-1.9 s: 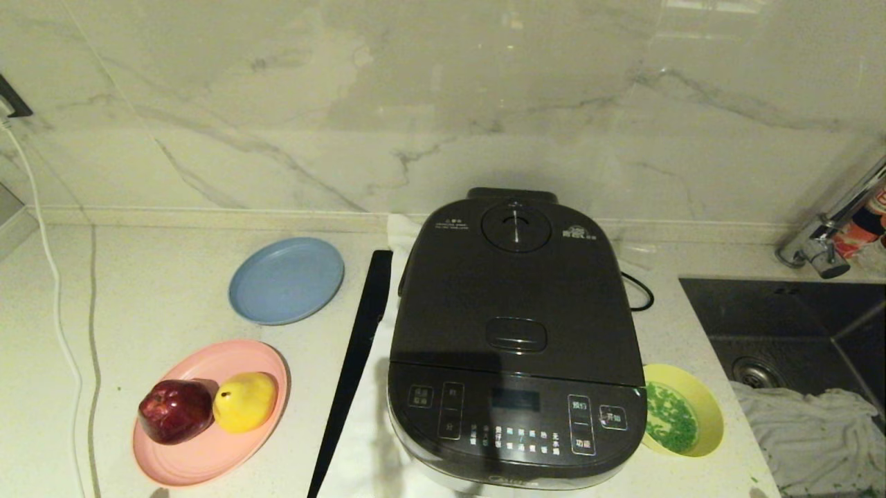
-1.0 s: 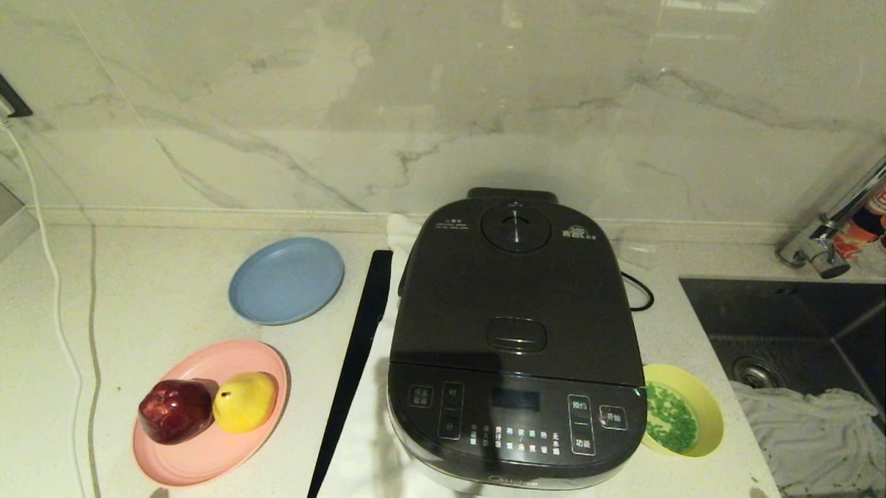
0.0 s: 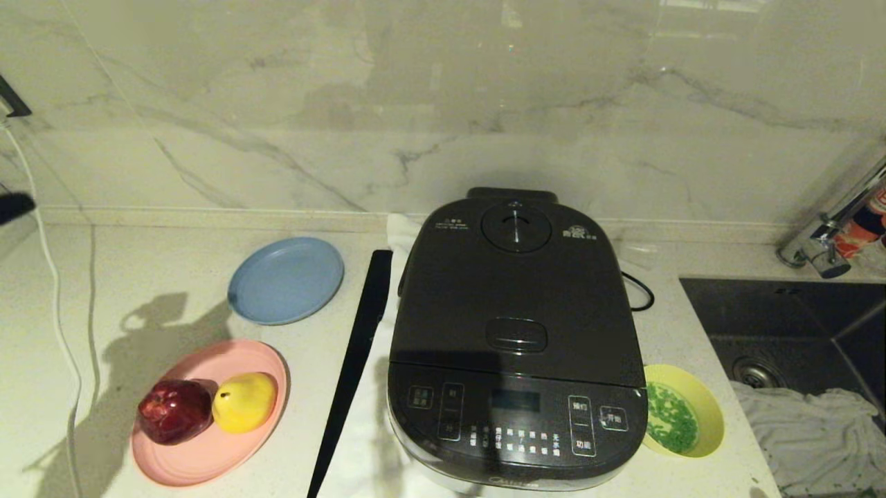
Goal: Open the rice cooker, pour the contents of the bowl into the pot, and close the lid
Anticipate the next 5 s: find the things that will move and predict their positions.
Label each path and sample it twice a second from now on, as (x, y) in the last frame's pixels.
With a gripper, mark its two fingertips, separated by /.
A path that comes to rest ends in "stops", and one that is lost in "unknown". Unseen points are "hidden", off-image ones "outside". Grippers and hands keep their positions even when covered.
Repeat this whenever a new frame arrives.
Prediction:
left gripper: (32, 199)/(33, 206) (313, 148)/(317, 157) (458, 203)/(461, 212) (508, 263)/(509, 271) (514, 282)/(515, 290) (518, 298)/(519, 307) (519, 315)/(521, 324) (510, 327)/(511, 334) stops

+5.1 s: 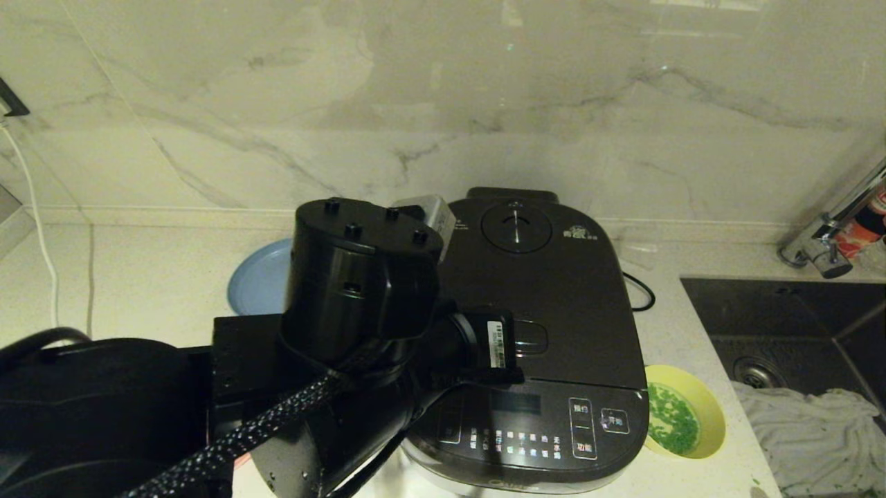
black rice cooker lid: (515, 290) (515, 290) (515, 290) (527, 262) (540, 234) (549, 179) (550, 127) (550, 125) (549, 117) (546, 98) (544, 88)
left gripper: (504, 326)/(505, 335) (509, 331)/(511, 339) (515, 336)/(516, 343) (477, 275)/(478, 283) (438, 215)/(441, 224) (365, 135)/(369, 145) (344, 105)/(348, 116) (429, 151)/(432, 161) (494, 167)/(495, 177) (527, 139)/(529, 148) (533, 128)/(535, 136)

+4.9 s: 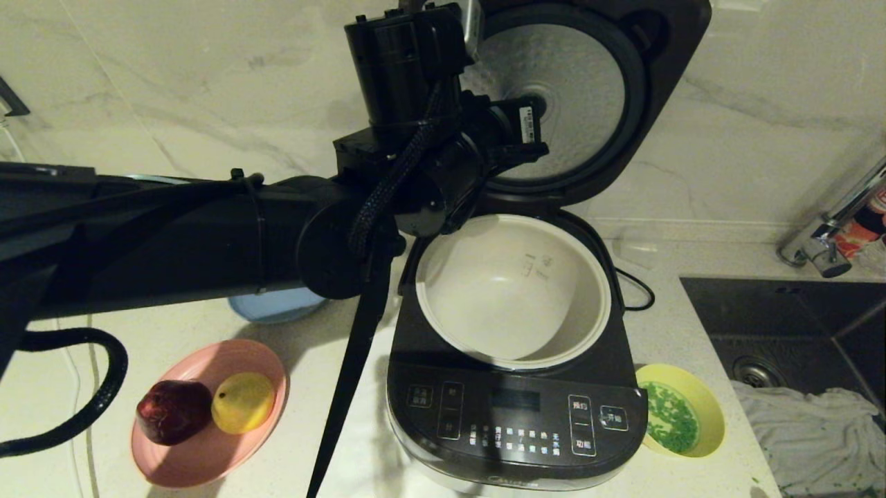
left gripper: (540, 126)/(541, 134) (491, 142)/(492, 150) (345, 155)/(348, 164) (86, 296)/(91, 303) outside outside outside outside outside outside outside

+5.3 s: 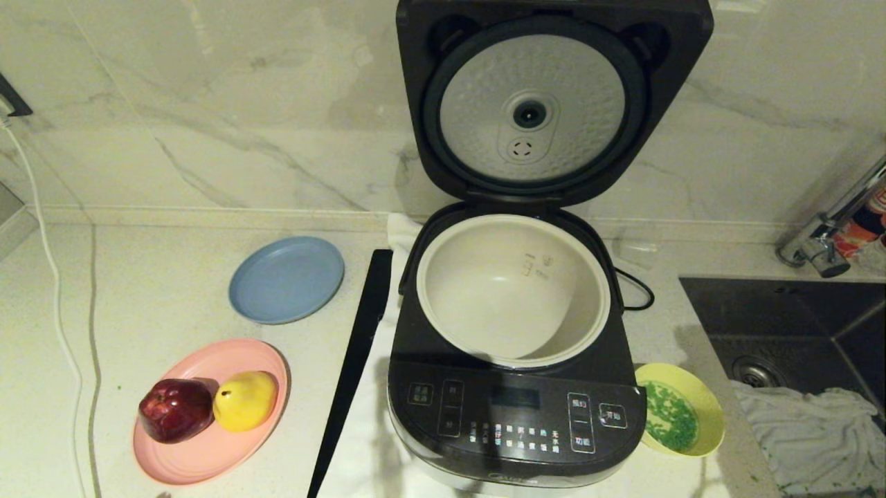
right gripper: outside outside (800, 300)/(867, 299) (778, 290)/(847, 291) (768, 286)/(837, 287) (771, 282)/(838, 284) (773, 284)/(840, 285) (772, 289)/(838, 291) (770, 294)/(837, 297) (775, 303)/(832, 302) (782, 314)/(825, 308)

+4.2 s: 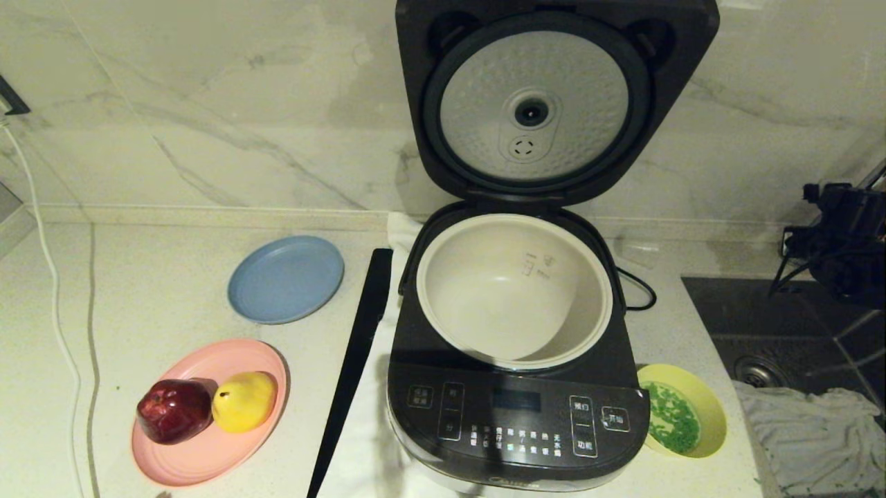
right gripper: (770, 296)/(836, 299) (778, 307)/(829, 305) (786, 319)/(822, 311) (796, 339)/(819, 330) (799, 395)/(818, 405) (755, 456)/(781, 483) (716, 451)/(742, 463) (696, 434)/(717, 449) (691, 432)/(710, 446) (686, 430)/(704, 444) (699, 436)/(707, 443)

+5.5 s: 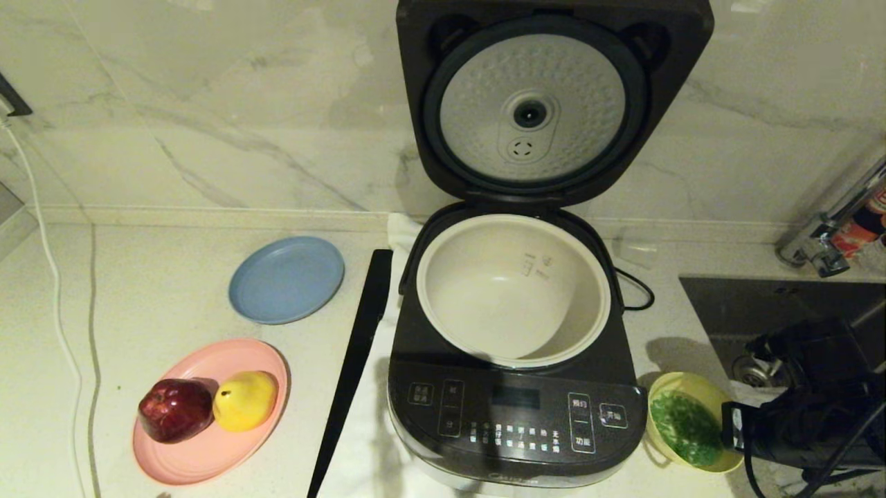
yellow bowl of chopped greens: (695, 422) (721, 417) (795, 373) (853, 354) (885, 354) hidden hidden hidden (885, 344) (860, 332) (785, 315)
right gripper: (720, 437)/(725, 443) (751, 429)/(757, 435) (823, 393)/(828, 399) outside outside outside outside outside outside outside (813, 336)/(820, 343)

